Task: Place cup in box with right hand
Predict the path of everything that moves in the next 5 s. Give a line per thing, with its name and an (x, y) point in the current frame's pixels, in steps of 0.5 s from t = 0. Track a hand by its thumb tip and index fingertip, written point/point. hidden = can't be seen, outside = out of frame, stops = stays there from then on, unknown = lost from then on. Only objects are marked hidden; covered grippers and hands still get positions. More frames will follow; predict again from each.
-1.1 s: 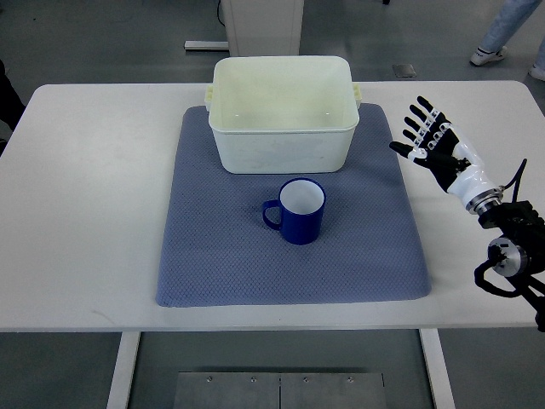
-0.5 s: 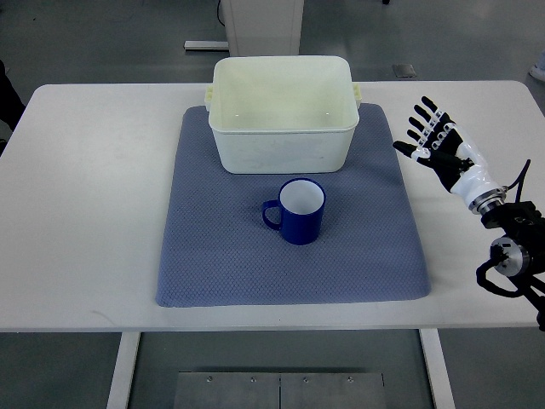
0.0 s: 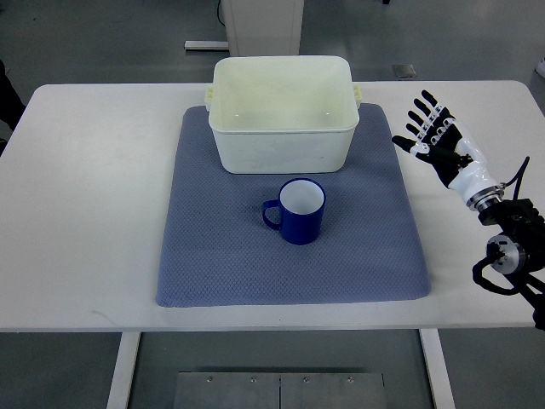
right robot hand: (393, 139)/(423, 92) (399, 138)/(429, 89) (409, 142)/(438, 93) (436, 160)/(459, 106) (415, 196)/(424, 136) (391, 203)/(395, 140) (361, 207)/(365, 142) (334, 211)/(339, 146) (311, 216)/(321, 150) (297, 223)/(310, 155) (285, 223)/(298, 162)

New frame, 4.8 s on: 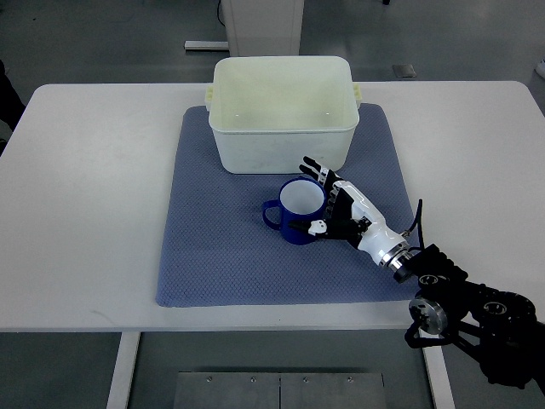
blue mug: (298, 210) (295, 211) (304, 200) (407, 176) (451, 92) (410, 42) (340, 51) (303, 69) (296, 81) (290, 125) (291, 131)
right robot hand: (290, 224)/(305, 158) (277, 222)/(287, 168) (286, 204)/(290, 164) (387, 179)/(392, 140) (429, 96)/(436, 50) (387, 45)/(396, 7) (318, 56)/(324, 10) (282, 75)/(288, 27) (275, 84)/(282, 41) (280, 90)/(306, 24) (316, 70)/(344, 7)

